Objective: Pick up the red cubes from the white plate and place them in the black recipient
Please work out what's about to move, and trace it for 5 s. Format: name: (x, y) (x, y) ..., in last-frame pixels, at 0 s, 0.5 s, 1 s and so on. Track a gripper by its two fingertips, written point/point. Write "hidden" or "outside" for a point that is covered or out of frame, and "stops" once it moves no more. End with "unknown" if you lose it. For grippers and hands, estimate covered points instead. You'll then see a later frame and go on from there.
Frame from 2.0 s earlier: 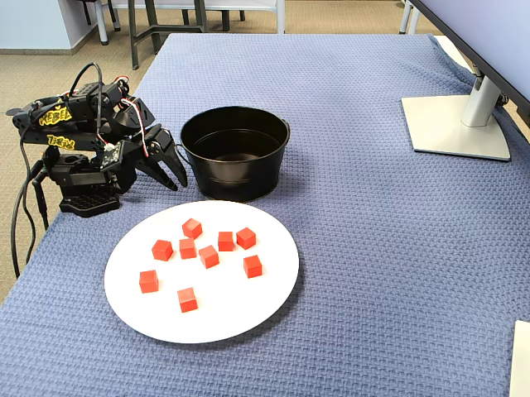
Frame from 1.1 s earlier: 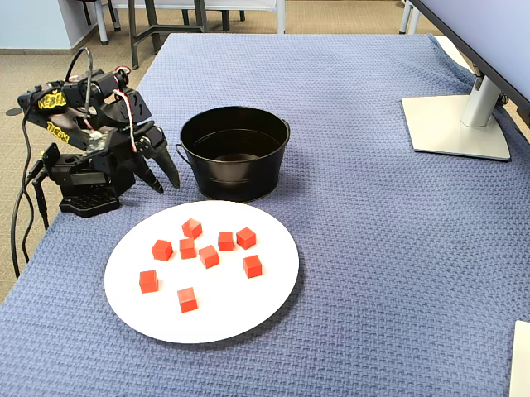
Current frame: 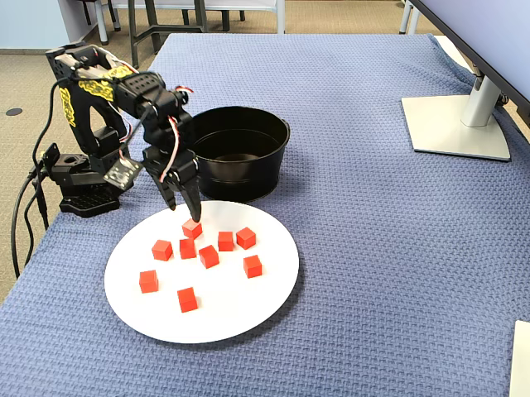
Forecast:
red cube: (192, 228) (192, 228) (192, 228) (192, 225) (191, 220) (201, 184) (231, 160) stops
gripper: (176, 215)/(190, 222) (183, 226)/(197, 234) (182, 232)/(195, 238) (186, 228)/(198, 233) (185, 222)/(188, 223) (200, 172)/(203, 173) (228, 120)/(237, 117) (217, 155)/(242, 151) (172, 233)/(196, 223) (171, 251)/(194, 243) (174, 258)/(192, 253)

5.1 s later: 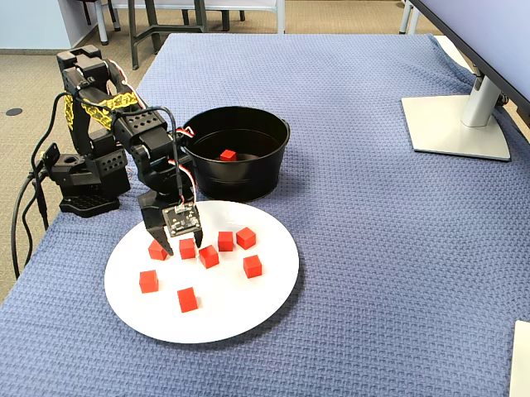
red cube: (228, 157) (228, 157) (228, 157) (210, 159) stops
red cube: (187, 249) (188, 215) (234, 126) (253, 153) (253, 160) stops
red cube: (158, 250) (158, 250) (158, 250) (158, 250) (158, 250) (158, 250) (158, 250) (155, 250) (176, 212) (214, 149) (234, 147)
gripper: (176, 259)/(186, 256) (183, 219)/(186, 219) (233, 130)/(236, 128) (235, 128)/(258, 116) (181, 209)/(200, 210) (155, 244)/(177, 248) (152, 243)/(176, 243) (147, 256)/(166, 256) (160, 241)/(163, 241) (221, 152)/(223, 151) (220, 129)/(242, 115)

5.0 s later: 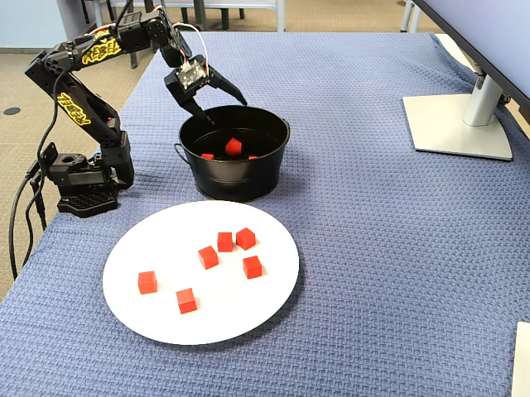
red cube: (234, 147) (232, 156) (232, 156) (232, 156) (232, 156) (232, 156) (232, 156) (230, 156) (224, 153) stops
red cube: (148, 282) (148, 282) (148, 282) (148, 282) (147, 282) (167, 241) (216, 158) (238, 162) hidden hidden hidden
gripper: (220, 129)/(242, 115) (170, 207)/(201, 198) (147, 268)/(176, 260) (144, 282)/(171, 275) (141, 292)/(156, 289) (156, 264)/(160, 263) (222, 147)/(225, 145) (216, 148)/(243, 131) (172, 257)/(206, 247) (166, 291)/(192, 284) (171, 303)/(196, 298)

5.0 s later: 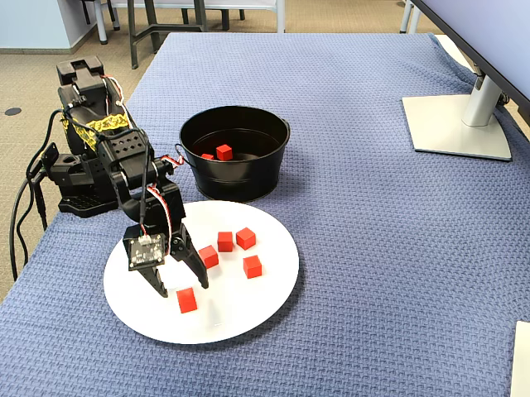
red cube: (187, 300) (187, 300) (187, 300) (184, 289) (190, 224) (230, 143) (224, 160) hidden hidden hidden hidden
gripper: (171, 303)/(196, 298) (176, 308)/(199, 305) (181, 307)/(201, 304) (181, 305)/(185, 305) (188, 218)/(191, 218) (229, 132)/(232, 130) (217, 169)/(244, 158) (180, 257)/(208, 252) (187, 278)/(210, 273) (210, 271)/(231, 265) (210, 271)/(231, 265)

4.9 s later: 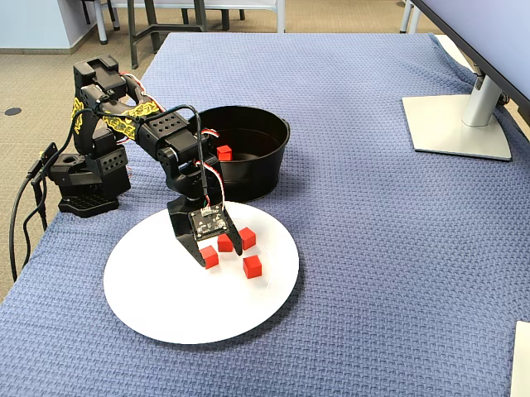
red cube: (209, 256) (209, 256) (209, 256) (211, 235) (213, 214) (223, 184) (234, 175) (244, 166) (250, 160) (250, 160) hidden
gripper: (210, 271)/(231, 265) (202, 275)/(223, 269) (197, 274)/(214, 270) (201, 269)/(213, 266) (207, 257)/(210, 257) (234, 170)/(237, 169) (233, 132)/(256, 119) (209, 237)/(239, 231) (225, 270)/(254, 267) (244, 262)/(271, 256) (242, 264)/(267, 253)

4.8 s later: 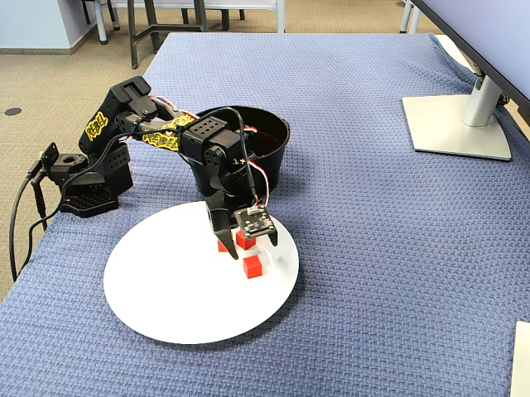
red cube: (253, 266) (253, 266) (253, 266) (253, 266) (250, 268) (239, 242) (219, 171) (214, 149) (217, 121) (220, 138) (222, 158)
gripper: (242, 263)/(268, 255) (239, 267)/(262, 255) (242, 278)/(265, 268) (244, 281)/(260, 274) (244, 280)/(250, 277) (250, 270)/(253, 269) (219, 180)/(222, 179) (212, 166)/(215, 164) (218, 121)/(220, 119) (217, 134)/(236, 121) (225, 221)/(244, 213)

